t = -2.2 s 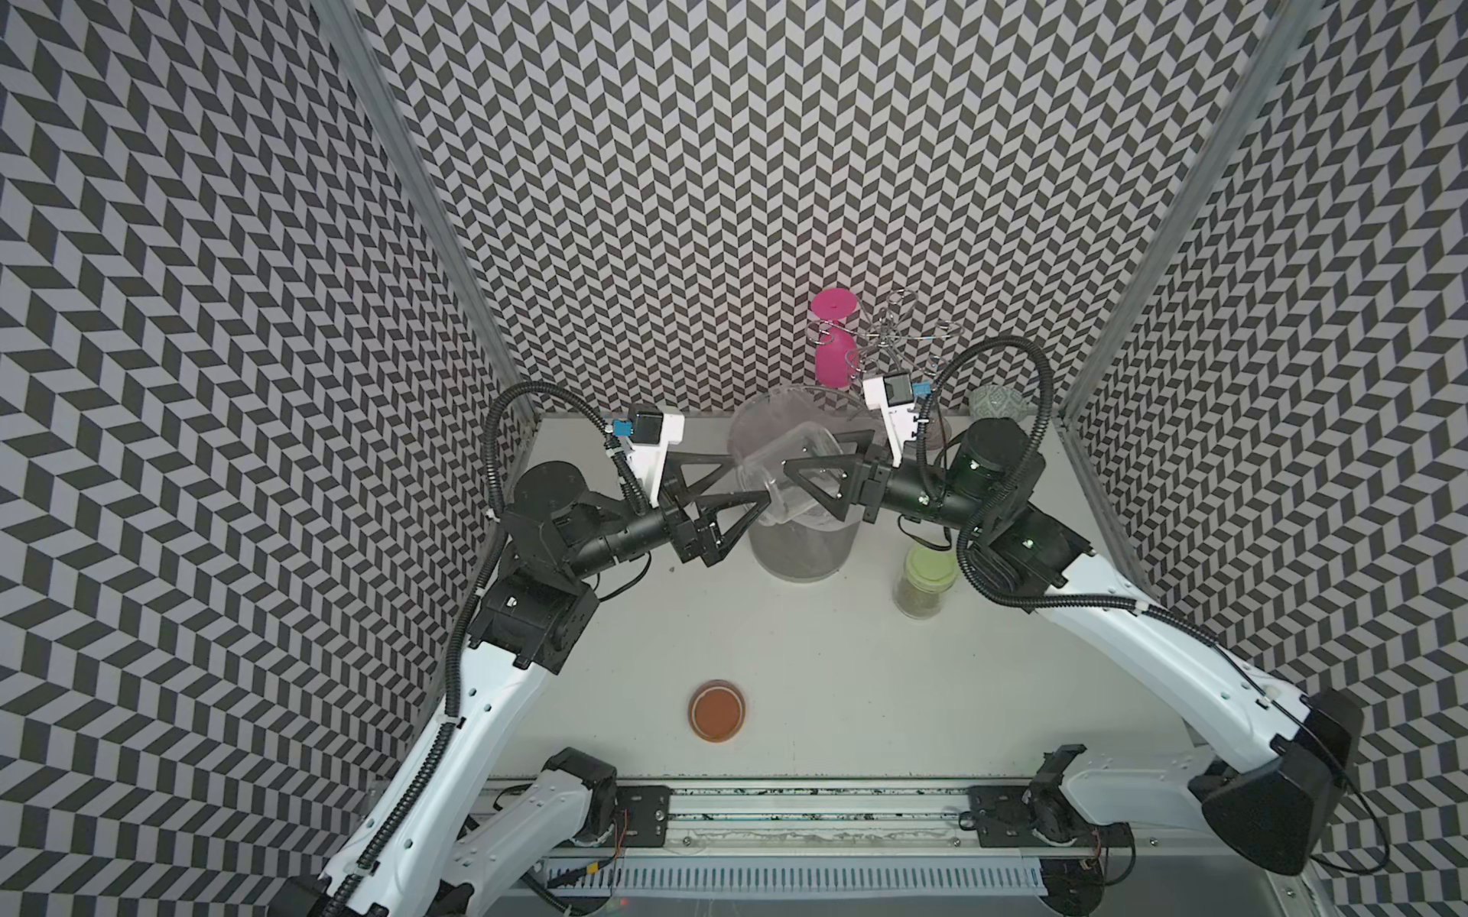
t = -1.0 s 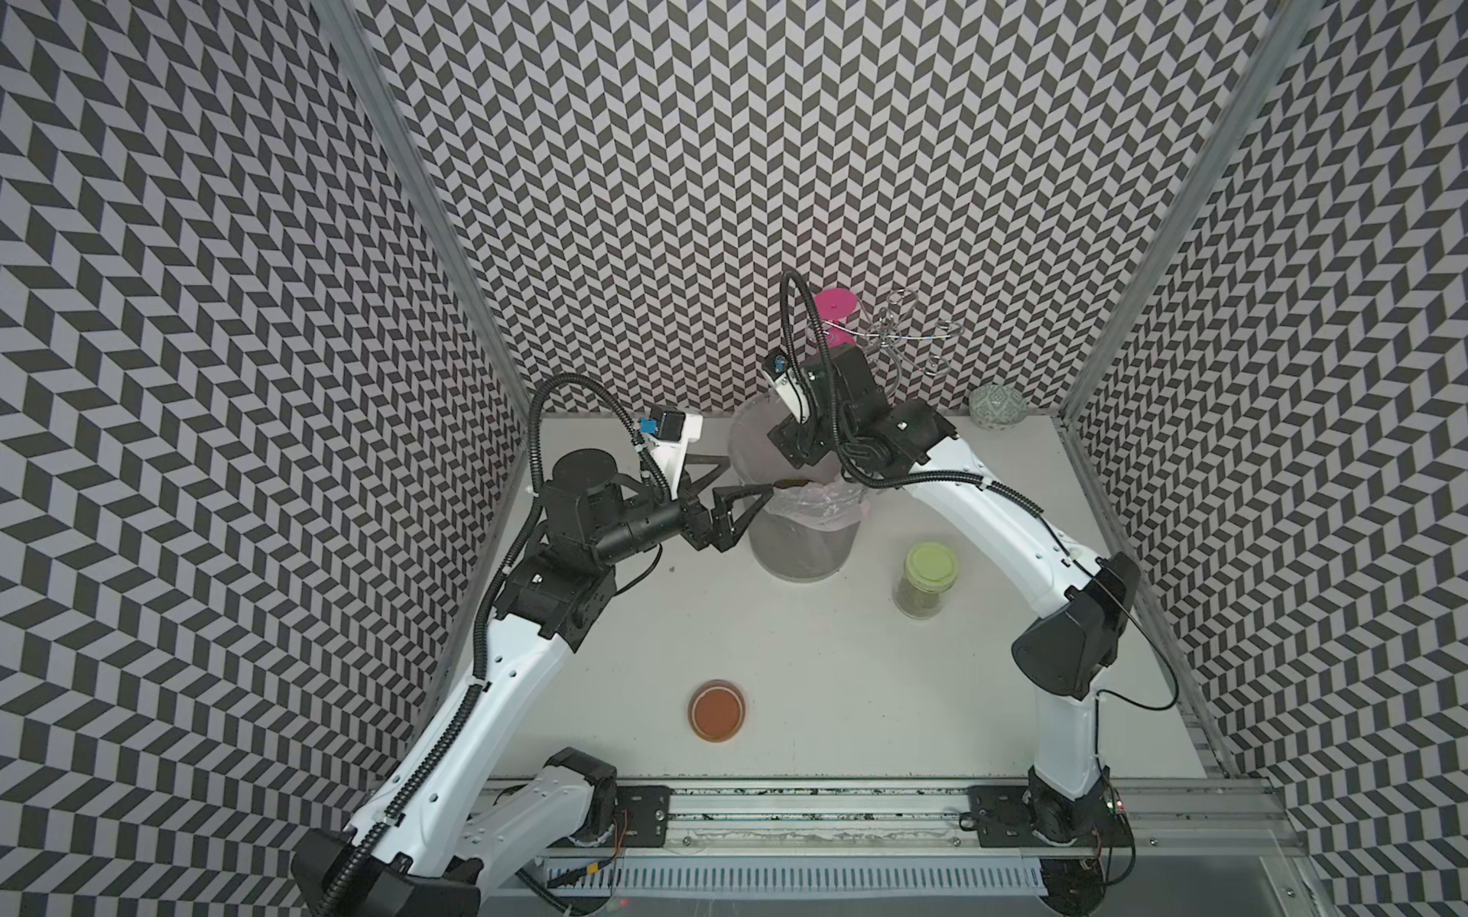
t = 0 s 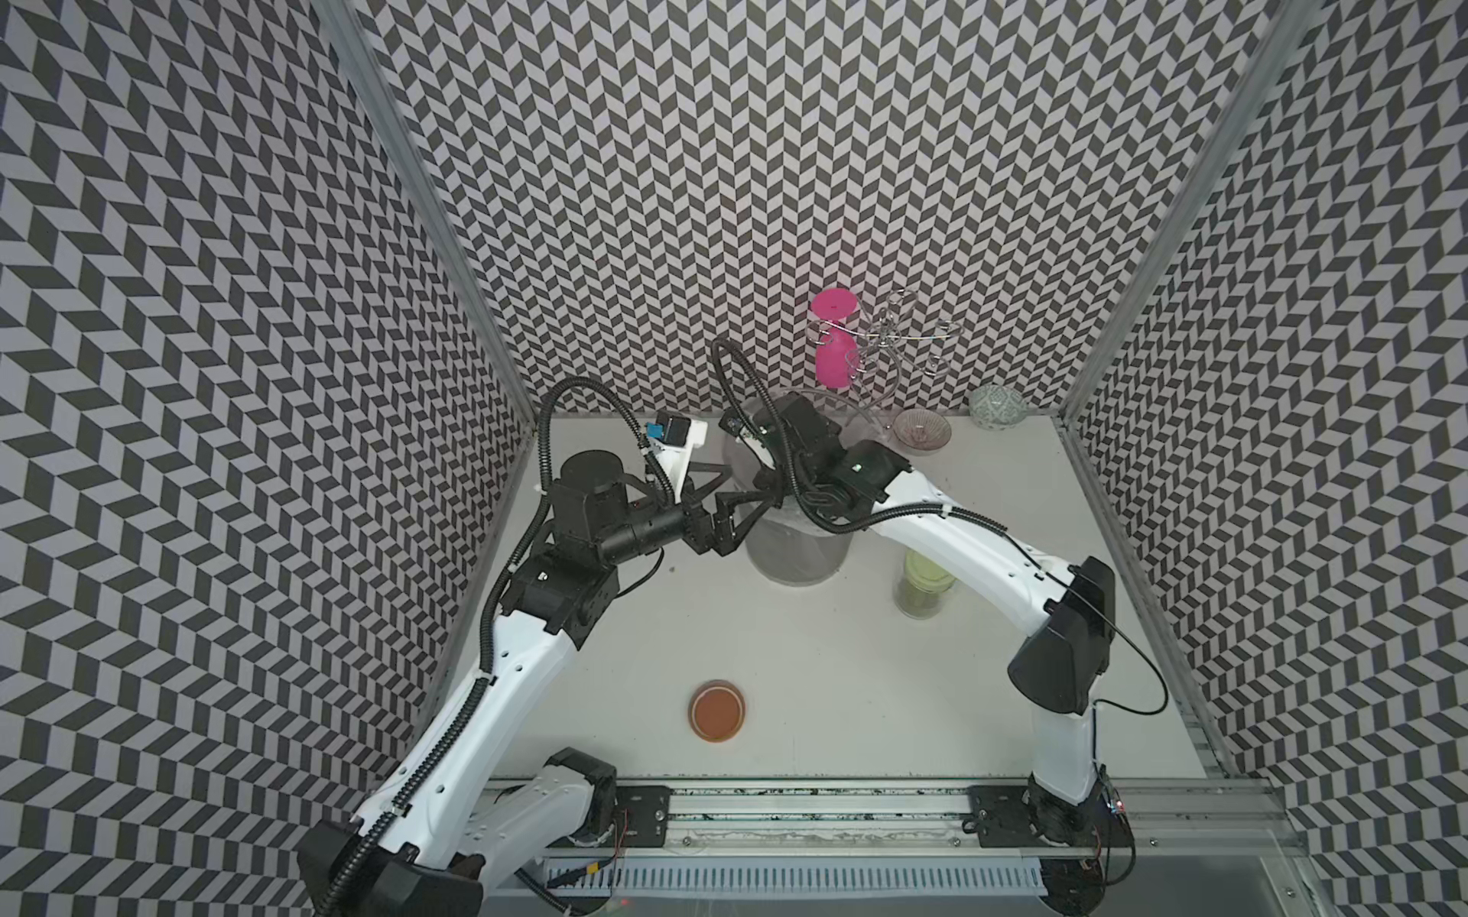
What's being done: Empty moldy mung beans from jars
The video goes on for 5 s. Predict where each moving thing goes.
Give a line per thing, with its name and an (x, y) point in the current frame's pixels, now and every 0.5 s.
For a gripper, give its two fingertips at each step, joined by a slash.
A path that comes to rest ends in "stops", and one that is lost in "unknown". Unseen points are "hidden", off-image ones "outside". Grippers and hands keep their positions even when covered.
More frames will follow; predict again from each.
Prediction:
empty clear glass jar: (759, 470) (818, 437) (806, 422) (793, 418) (808, 411) (811, 424) (798, 411) (773, 428) (787, 440) (818, 443) (811, 452)
robot's left gripper: (733, 471)/(773, 497) (732, 466)/(772, 490) (737, 467)/(776, 490) (740, 469)/(779, 491) (740, 470)/(779, 492) (751, 445)/(786, 466) (754, 449)/(789, 468) (741, 459)/(781, 480) (736, 457)/(776, 478) (728, 453)/(764, 467) (761, 454)/(783, 467)
robot's right gripper: (773, 464)/(801, 417) (814, 419)/(859, 390) (792, 420)/(827, 410) (784, 418)/(825, 412) (804, 405)/(844, 399) (811, 413)/(832, 407) (794, 391)/(826, 370) (759, 448)/(796, 412) (773, 446)/(814, 412) (828, 419)/(853, 405) (815, 444)/(817, 430)

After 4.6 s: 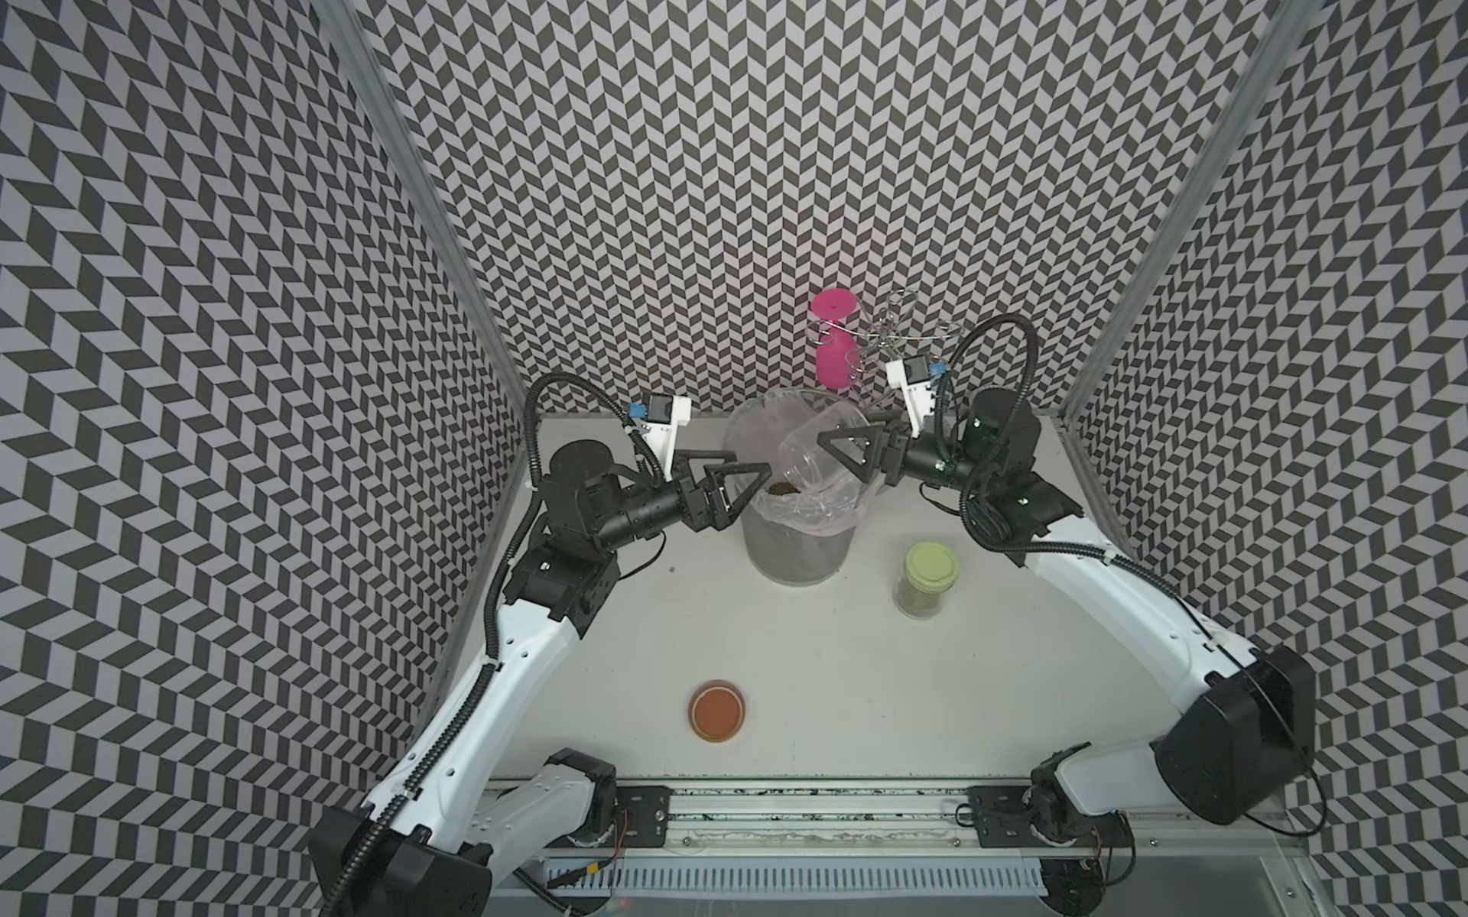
empty clear glass jar: (823, 445) (807, 454) (805, 449) (795, 453) (798, 444) (796, 438) (794, 438) (792, 441) (780, 455) (737, 459) (687, 506)
robot's left gripper: (736, 456)/(769, 469) (768, 456)/(789, 469) (777, 450)/(792, 461) (764, 459)/(790, 477) (759, 461)/(786, 478) (772, 465)/(791, 485) (793, 462)/(802, 476) (794, 459)/(796, 464) (789, 467)/(792, 470) (759, 463)/(765, 465) (696, 500)/(703, 499)
robot's right gripper: (822, 434)/(840, 423) (813, 445)/(814, 430) (811, 442)/(811, 423) (804, 447)/(804, 428) (807, 437)/(807, 419) (804, 428)/(806, 415) (801, 428)/(800, 413) (803, 430)/(796, 417) (804, 431)/(800, 419) (837, 417)/(844, 404) (852, 443)/(869, 424)

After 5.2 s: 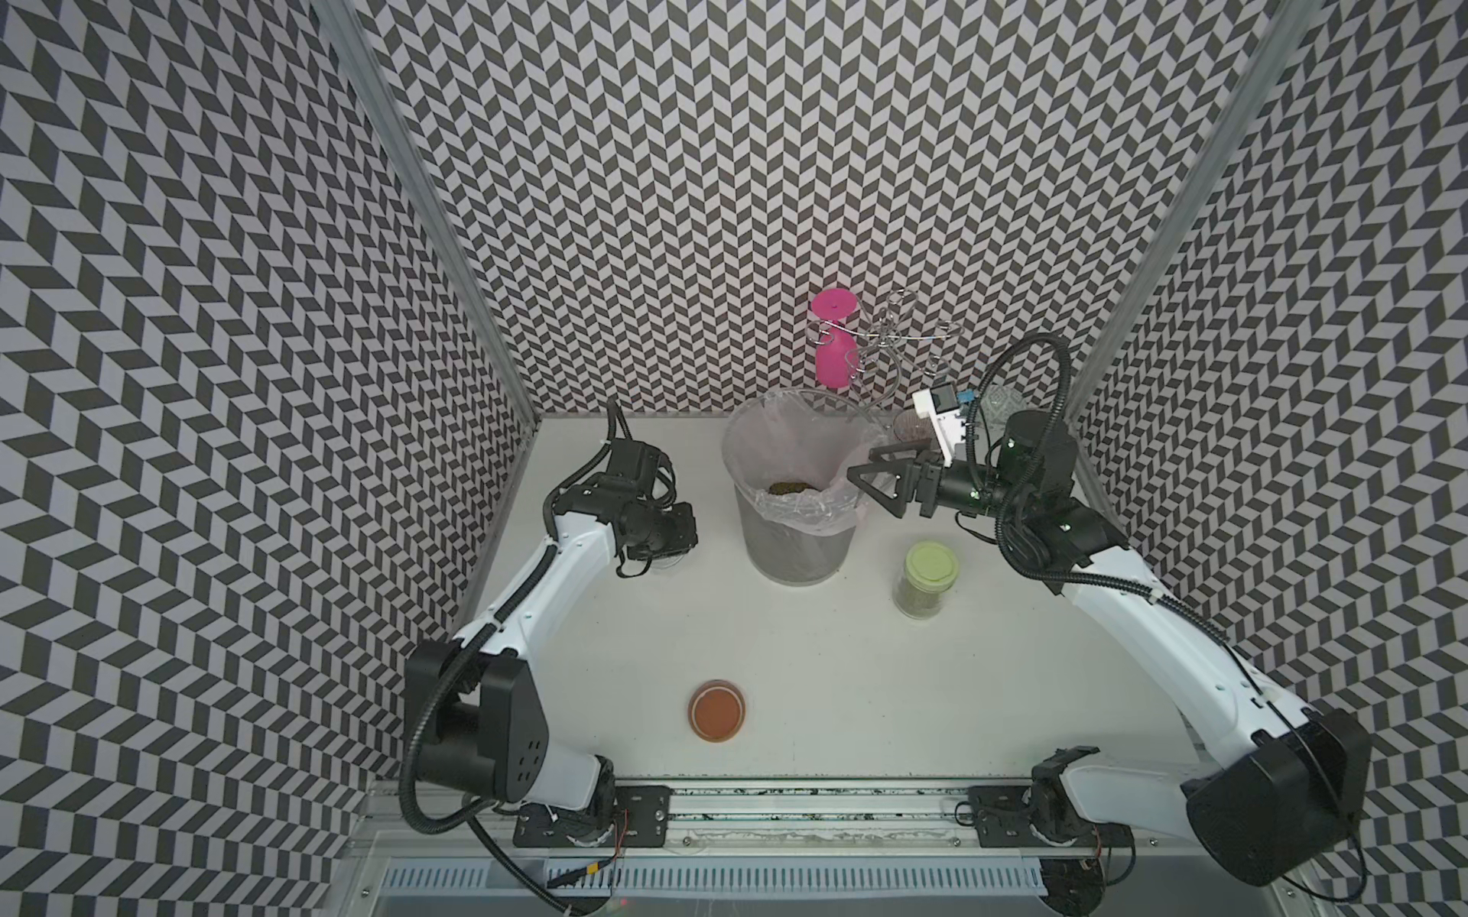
empty clear glass jar: (670, 539) (670, 550) (682, 523) (688, 495) stops
glass jar with mung beans: (924, 580) (924, 580) (924, 580) (924, 580) (924, 580) (924, 580) (917, 587) (884, 617) (840, 655) stops
green jar lid: (929, 562) (929, 562) (929, 562) (929, 562) (929, 562) (929, 562) (921, 574) (888, 603) (842, 641) stops
robot's left gripper: (690, 541)/(697, 539) (694, 550)/(700, 549) (709, 507)/(724, 504) (697, 473)/(744, 465) (669, 436)/(719, 423) (673, 464)/(730, 460) (674, 493)/(731, 492) (689, 507)/(747, 514) (730, 546)/(786, 568) (769, 583)/(821, 617) (807, 612)/(850, 659)
robot's right gripper: (849, 472)/(869, 455) (854, 495)/(879, 480) (855, 497)/(883, 482) (872, 475)/(910, 466) (912, 481)/(964, 486) (898, 533)/(951, 537) (892, 567)/(938, 566) (854, 601)/(896, 591) (807, 652)/(850, 629) (809, 633)/(855, 606) (886, 607)/(934, 598)

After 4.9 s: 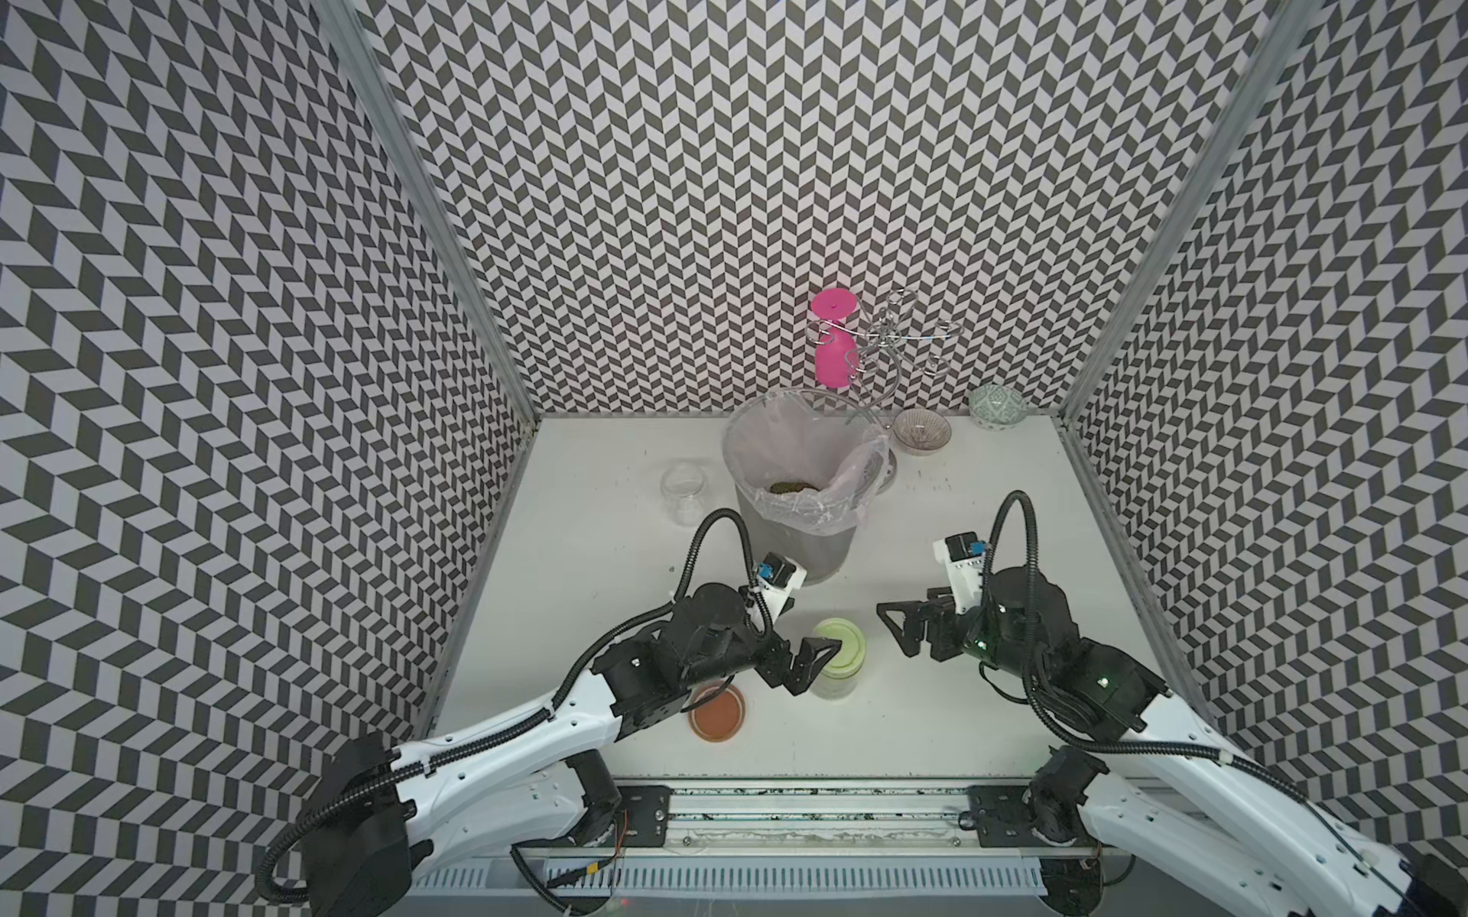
glass jar with mung beans: (837, 658) (840, 660) (844, 660) (842, 658) (810, 653) (789, 643) (790, 648) (791, 654) stops
green jar lid: (837, 646) (840, 646) (844, 646) (844, 642) (810, 637) (789, 624) (789, 629) (786, 633) (780, 634) stops
robot's left gripper: (796, 605)/(841, 647) (821, 624)/(862, 675) (823, 624)/(867, 675) (829, 621)/(865, 660) (793, 618)/(831, 650) (775, 613)/(812, 640) (780, 617)/(815, 643) (779, 621)/(811, 646) (771, 623)/(802, 647) (768, 624)/(798, 643) (757, 626)/(791, 633)
robot's right gripper: (877, 610)/(924, 596) (880, 610)/(926, 604) (877, 614)/(922, 608) (868, 627)/(910, 617) (853, 664)/(884, 636) (834, 710)/(851, 650) (804, 696)/(819, 631) (786, 693)/(801, 630) (781, 692)/(797, 633) (778, 684)/(792, 638) (770, 687)/(793, 642)

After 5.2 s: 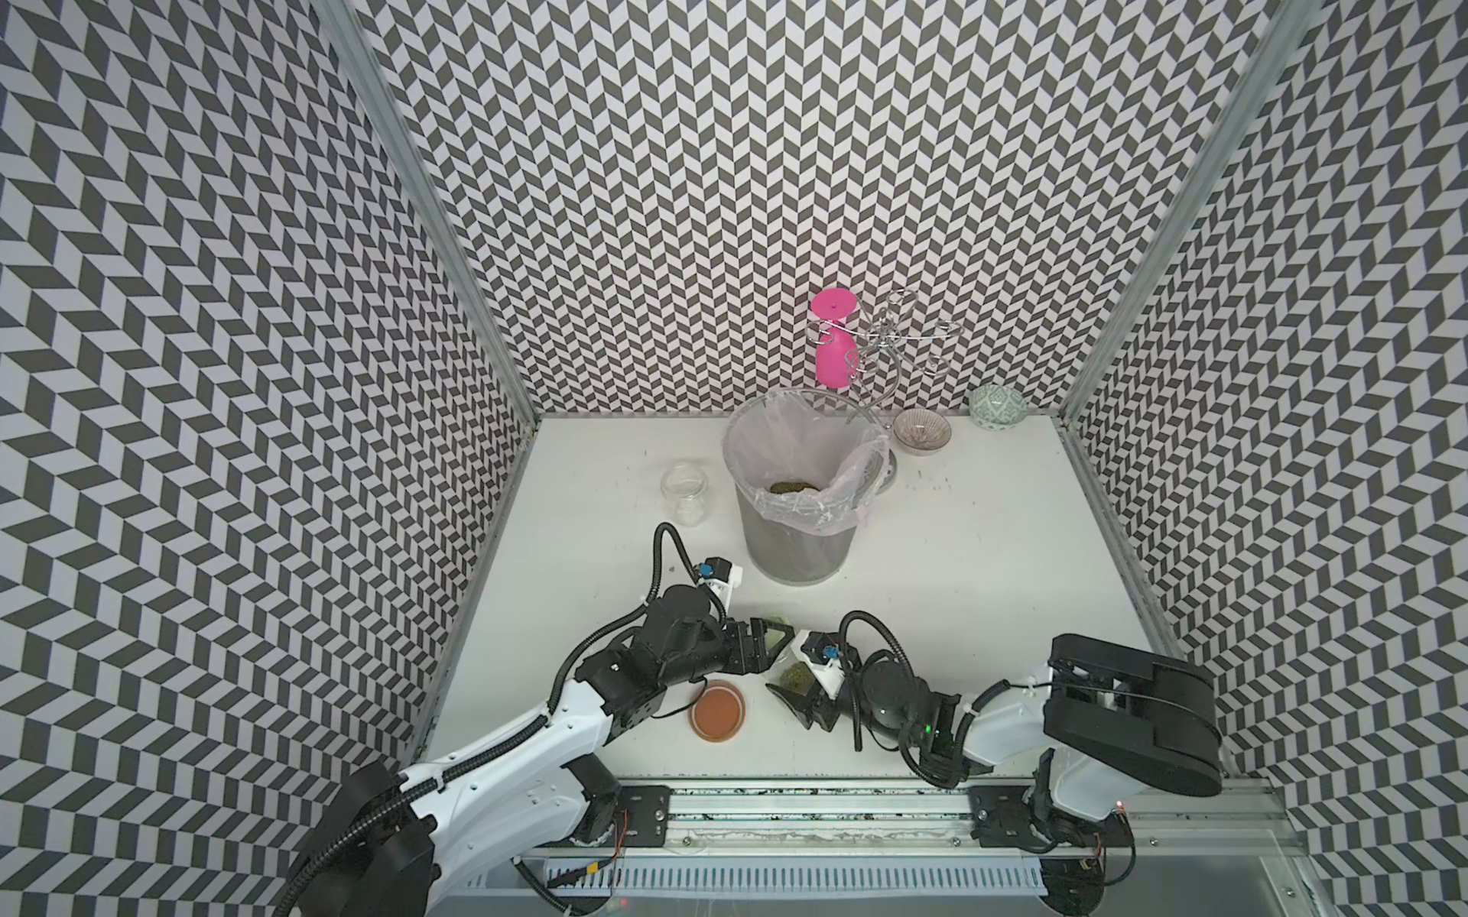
glass jar with mung beans: (787, 667) (775, 690) (796, 658) (821, 653) (817, 665) (813, 667) (809, 668) (805, 668) (802, 663) (799, 657) (798, 651)
green jar lid: (768, 637) (755, 663) (782, 640) (814, 628) (810, 637) (807, 640) (806, 641) (802, 641) (798, 637) (793, 630) (789, 619)
robot's left gripper: (753, 629)/(789, 630) (747, 619)/(795, 617) (740, 566)/(785, 580) (787, 589)/(808, 640) (820, 612)/(831, 676) (820, 619)/(831, 668) (818, 618)/(832, 665) (811, 619)/(829, 662) (807, 616)/(825, 661) (801, 610)/(821, 656) (785, 597)/(816, 624)
robot's right gripper: (767, 687)/(794, 642) (758, 699)/(785, 652) (782, 690)/(804, 644) (815, 685)/(824, 632) (816, 694)/(818, 639) (814, 696)/(816, 642) (807, 696)/(811, 644) (804, 692)/(810, 623) (793, 704)/(793, 636) (790, 696)/(788, 641) (780, 676)/(797, 626)

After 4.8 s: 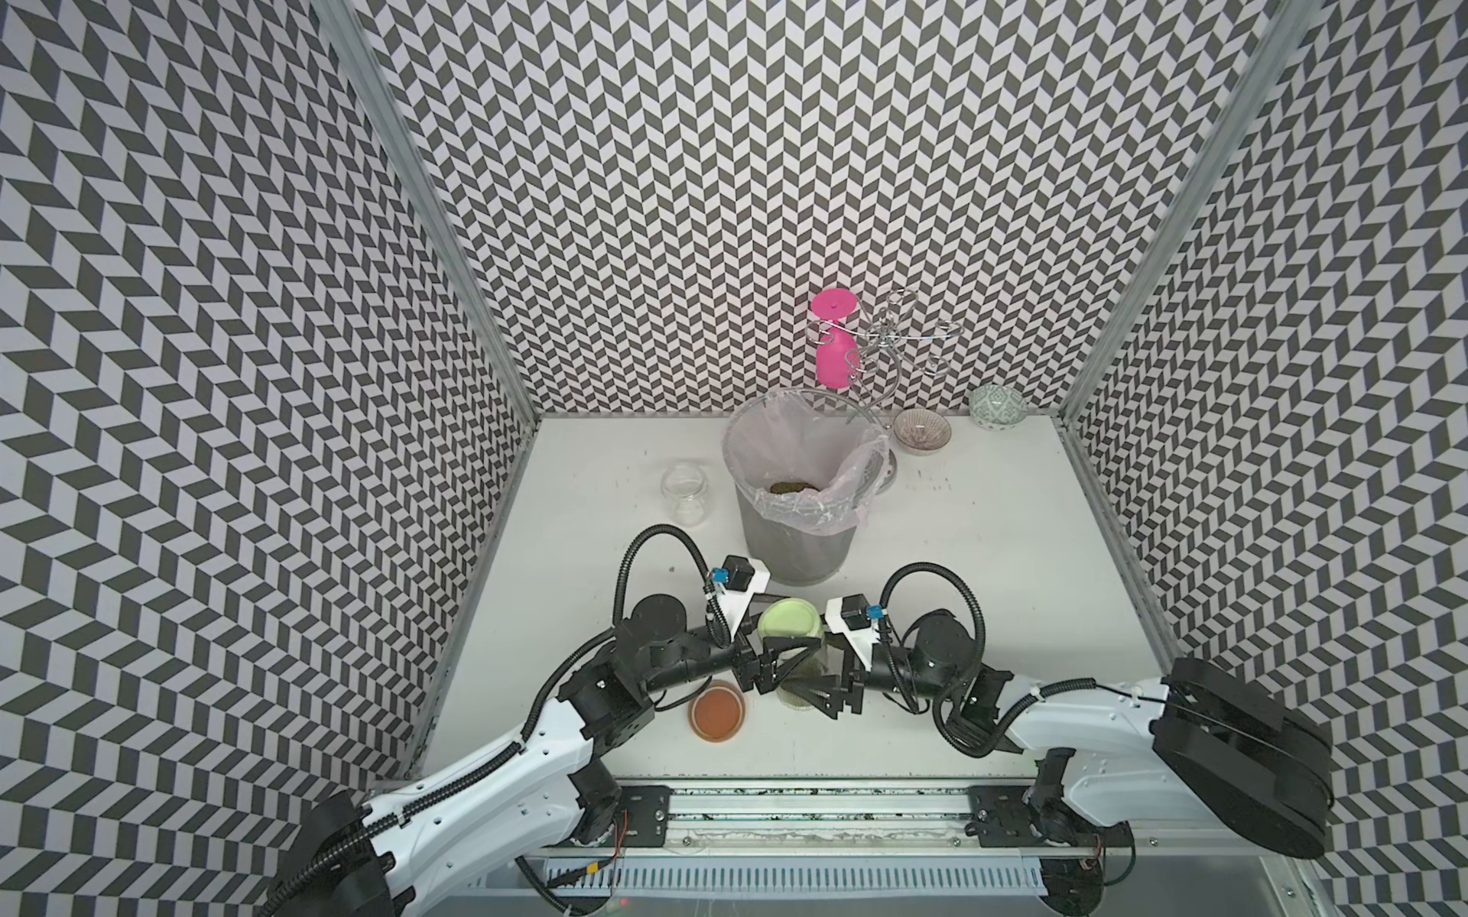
glass jar with mung beans: (796, 653) (801, 646) (796, 653) (798, 658) (823, 644) (837, 623) (856, 547) (844, 462) (829, 445) stops
green jar lid: (789, 624) (789, 613) (768, 573) (713, 580) (709, 614) stops
robot's left gripper: (790, 601)/(816, 637) (783, 592)/(818, 609) (751, 566)/(791, 567) (692, 576)/(732, 568) (683, 611)/(724, 598) (675, 606)/(724, 591) (715, 528)/(773, 534) (717, 484)/(781, 499) (738, 380)/(795, 406) (791, 420)/(830, 464) (811, 435)/(838, 470)
robot's right gripper: (781, 684)/(790, 633) (779, 666)/(805, 618) (776, 679)/(802, 628) (779, 686)/(803, 632) (800, 669)/(828, 617) (812, 651)/(843, 606) (830, 570)/(868, 529) (810, 475)/(853, 434) (810, 452)/(847, 407) (813, 464)/(840, 413) (809, 475)/(832, 421)

